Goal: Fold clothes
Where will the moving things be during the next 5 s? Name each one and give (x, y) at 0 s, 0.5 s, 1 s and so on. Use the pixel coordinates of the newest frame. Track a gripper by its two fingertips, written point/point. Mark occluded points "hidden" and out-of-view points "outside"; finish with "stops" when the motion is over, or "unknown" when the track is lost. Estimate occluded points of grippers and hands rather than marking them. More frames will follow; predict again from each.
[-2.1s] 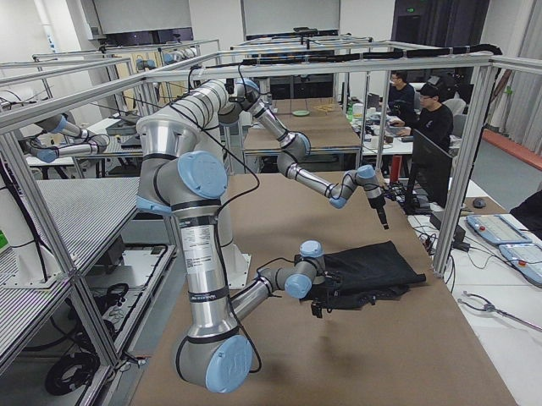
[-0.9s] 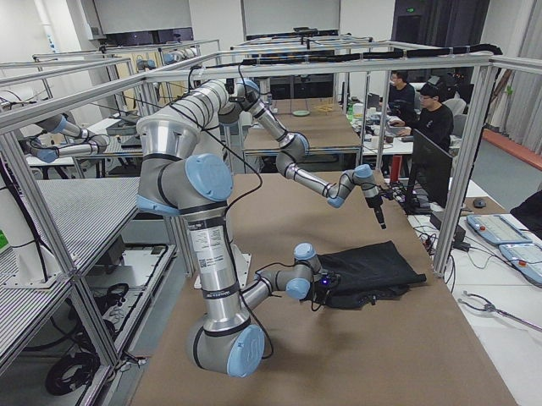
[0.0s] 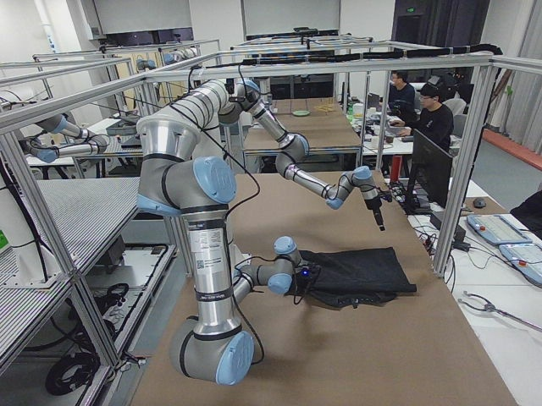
left gripper: (307, 294)/(305, 293) (302, 297)/(300, 293) (302, 294)/(300, 288) (306, 289)/(303, 283) (307, 290)/(305, 284) (308, 291)/(306, 286) (306, 298)/(304, 295) (308, 307)/(305, 307) (311, 303)/(308, 303) (314, 292)/(312, 292) (313, 290)/(310, 289)
right gripper: (381, 231)/(384, 229) (378, 231)/(382, 230) (374, 233)/(377, 233) (369, 237)/(373, 236) stops

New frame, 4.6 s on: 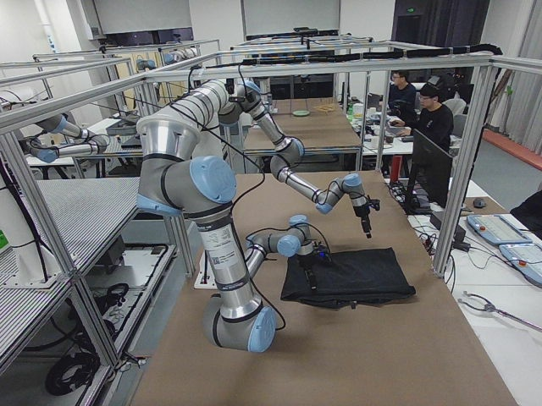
left gripper: (315, 290)/(313, 289) (312, 290)/(309, 289) (309, 290)/(306, 289) (307, 293)/(305, 292) (307, 296)/(305, 296) (307, 300)/(305, 300) (316, 302)/(314, 301) (331, 303)/(329, 302) (344, 307)/(342, 307) (355, 316)/(352, 316) (359, 313)/(355, 313)

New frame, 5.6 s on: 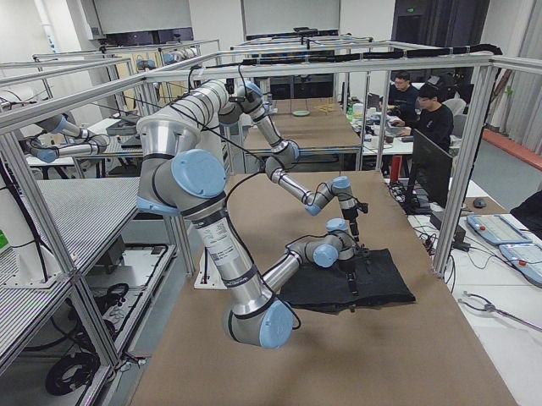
right gripper: (356, 242)/(359, 241) (346, 245)/(349, 244) (336, 249)/(339, 248) (327, 252)/(329, 251) (328, 245)/(330, 245) (327, 239)/(330, 238) (320, 233)/(324, 231) (309, 234)/(313, 232) (296, 240)/(299, 238) (292, 242)/(296, 240) (293, 243)/(296, 241)

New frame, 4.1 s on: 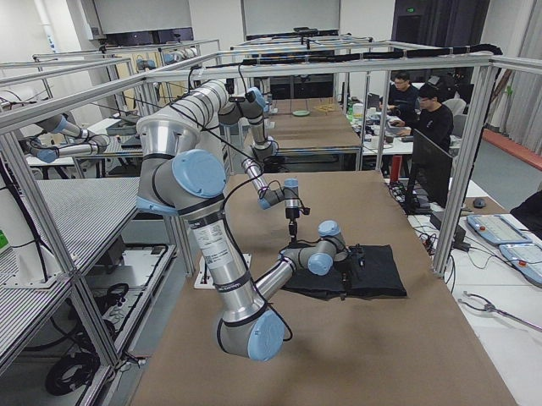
right gripper: (292, 242)/(296, 239) (292, 242)/(296, 241) (293, 243)/(296, 242) (292, 244)/(295, 243) (286, 244)/(289, 243) (281, 244)/(283, 244) (283, 244)/(286, 243) (288, 244)/(292, 242) (283, 248)/(286, 244) (277, 251)/(279, 246) (277, 251)/(279, 247)

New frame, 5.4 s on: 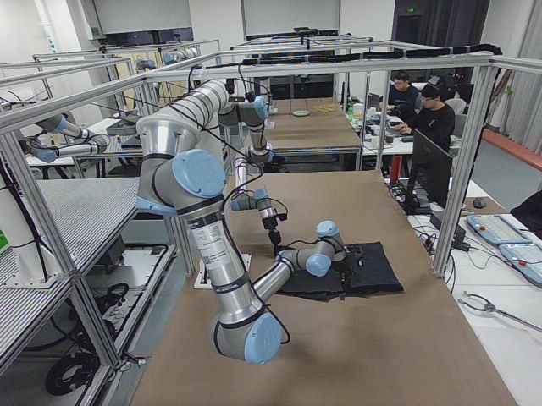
left gripper: (347, 290)/(345, 287) (333, 291)/(330, 286) (318, 291)/(315, 286) (305, 294)/(303, 288) (296, 299)/(294, 292) (293, 299)/(291, 294) (293, 299)/(291, 294) (291, 298)/(289, 295) (289, 297)/(287, 295) (287, 294)/(286, 293) (289, 288)/(287, 287)

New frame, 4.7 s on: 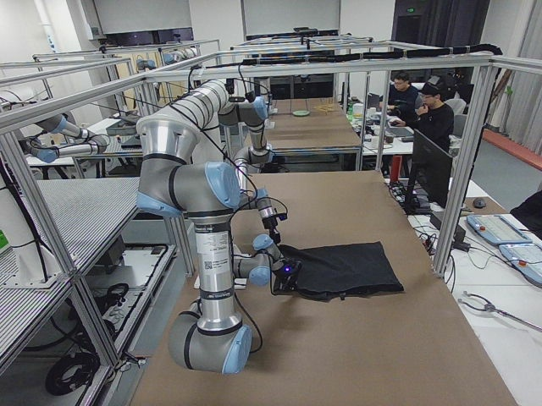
black garment: (335, 271) (333, 270) (331, 270) (330, 270) (341, 271) (345, 272) (347, 274) stops
left gripper: (287, 293)/(285, 291) (291, 285)/(289, 283) (295, 277)/(293, 275) (302, 270)/(301, 269) (329, 273)/(327, 271) (343, 275)/(341, 273) (353, 278)/(351, 276) (362, 281)/(361, 279) (366, 279)/(364, 277) (369, 277)/(368, 275) (380, 282)/(377, 279)
right gripper: (278, 249)/(280, 247) (287, 240)/(290, 238) (297, 231)/(299, 230) (309, 224)/(312, 223) (335, 227)/(337, 226) (348, 232)/(350, 230) (356, 237)/(359, 235) (365, 241)/(368, 240) stops

